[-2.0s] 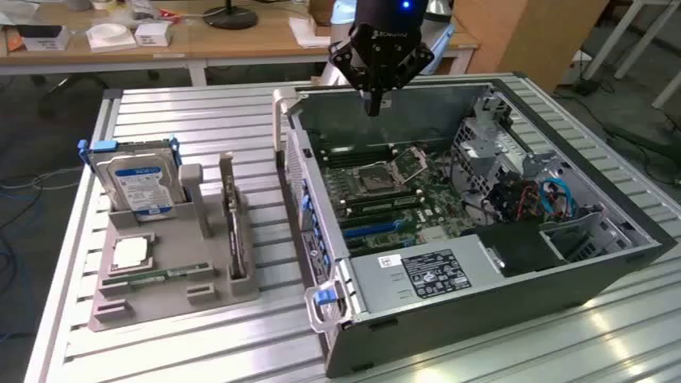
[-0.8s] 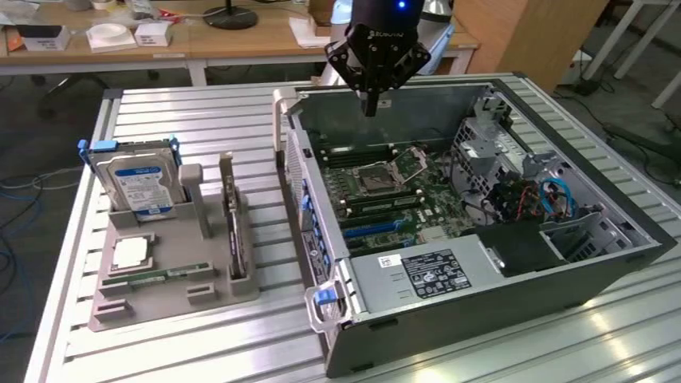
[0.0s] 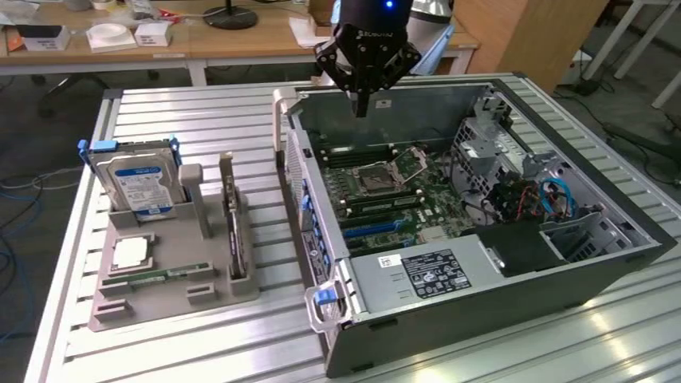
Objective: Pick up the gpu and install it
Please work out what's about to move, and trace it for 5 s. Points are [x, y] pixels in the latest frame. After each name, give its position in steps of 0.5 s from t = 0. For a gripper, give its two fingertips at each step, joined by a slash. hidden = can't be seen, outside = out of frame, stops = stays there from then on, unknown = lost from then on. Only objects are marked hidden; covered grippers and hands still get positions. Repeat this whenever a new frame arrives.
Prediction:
black robot gripper: [358, 117]/[363, 117] [352, 117]/[357, 117] [346, 118]/[351, 118] [340, 119]/[345, 119] [334, 119]/[339, 119] [327, 120]/[332, 120] [320, 121]/[326, 121] [313, 121]/[319, 121] [306, 122]/[312, 122] [299, 123]/[305, 123] [292, 123]/[298, 123]

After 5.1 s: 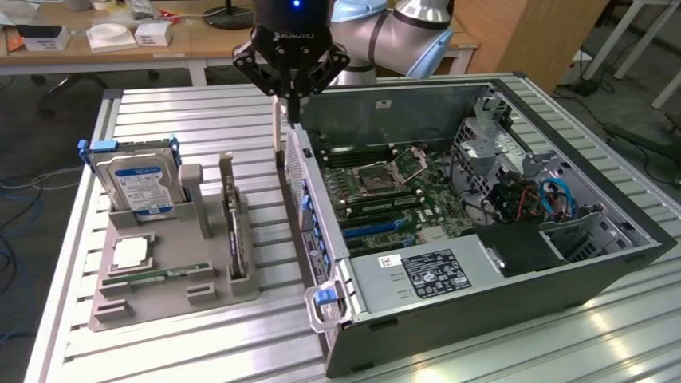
black robot gripper: [291, 123]/[297, 123] [284, 124]/[290, 124] [276, 124]/[282, 124] [267, 126]/[274, 126] [259, 126]/[265, 126] [251, 127]/[257, 127] [244, 128]/[250, 128] [236, 128]/[243, 128] [226, 130]/[233, 130] [217, 131]/[224, 130] [210, 132]/[217, 131]

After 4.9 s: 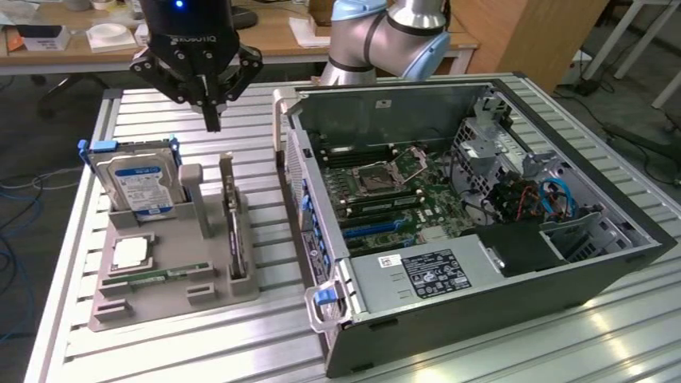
black robot gripper: [211, 132]/[217, 131] [208, 132]/[219, 131] [205, 132]/[222, 131] [202, 132]/[224, 131] [200, 132]/[226, 131] [199, 132]/[227, 131] [199, 132]/[227, 131] [199, 134]/[227, 132] [199, 135]/[227, 133] [199, 138]/[227, 135] [199, 141]/[228, 138]

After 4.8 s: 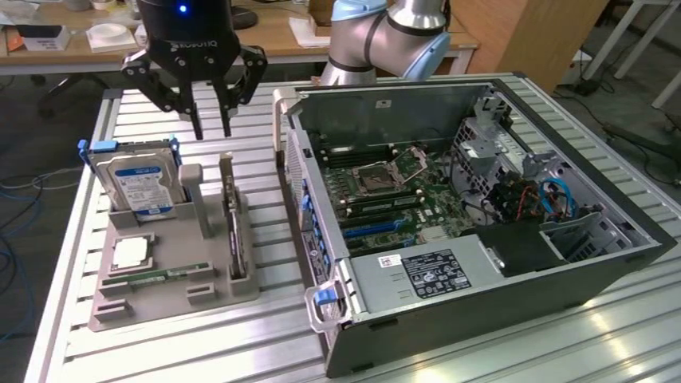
black robot gripper: [199, 139]/[228, 136] [200, 143]/[228, 139] [200, 146]/[228, 143] [200, 150]/[228, 146] [201, 153]/[229, 149] [201, 157]/[229, 153] [201, 160]/[230, 156] [202, 164]/[231, 160] [202, 167]/[231, 163] [202, 170]/[231, 166] [203, 173]/[232, 169]

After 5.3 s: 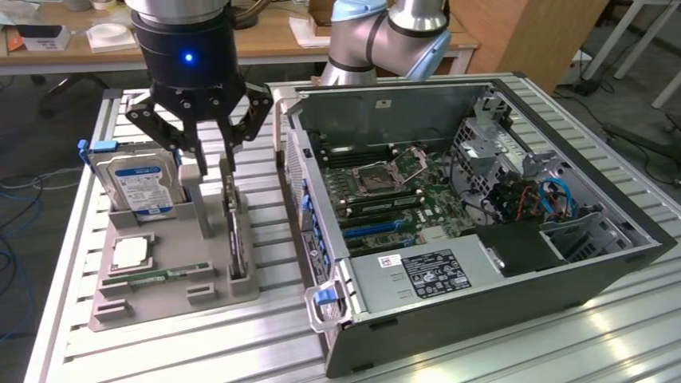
black robot gripper: [203, 174]/[232, 171] [204, 177]/[232, 174] [205, 180]/[233, 177] [205, 183]/[233, 180] [205, 185]/[234, 181] [206, 187]/[234, 183] [207, 189]/[234, 186] [207, 192]/[235, 188] [208, 194]/[235, 191] [208, 198]/[236, 194] [209, 201]/[236, 197]

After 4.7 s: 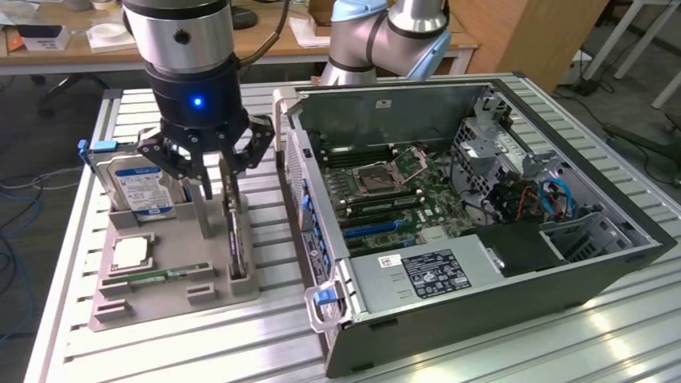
black robot gripper: [209, 199]/[236, 196] [209, 202]/[237, 198] [210, 205]/[237, 201] [211, 207]/[237, 203] [211, 209]/[238, 205] [210, 211]/[239, 207] [209, 213]/[241, 209] [209, 216]/[241, 211] [210, 219]/[242, 214] [211, 222]/[242, 217] [212, 225]/[243, 220]

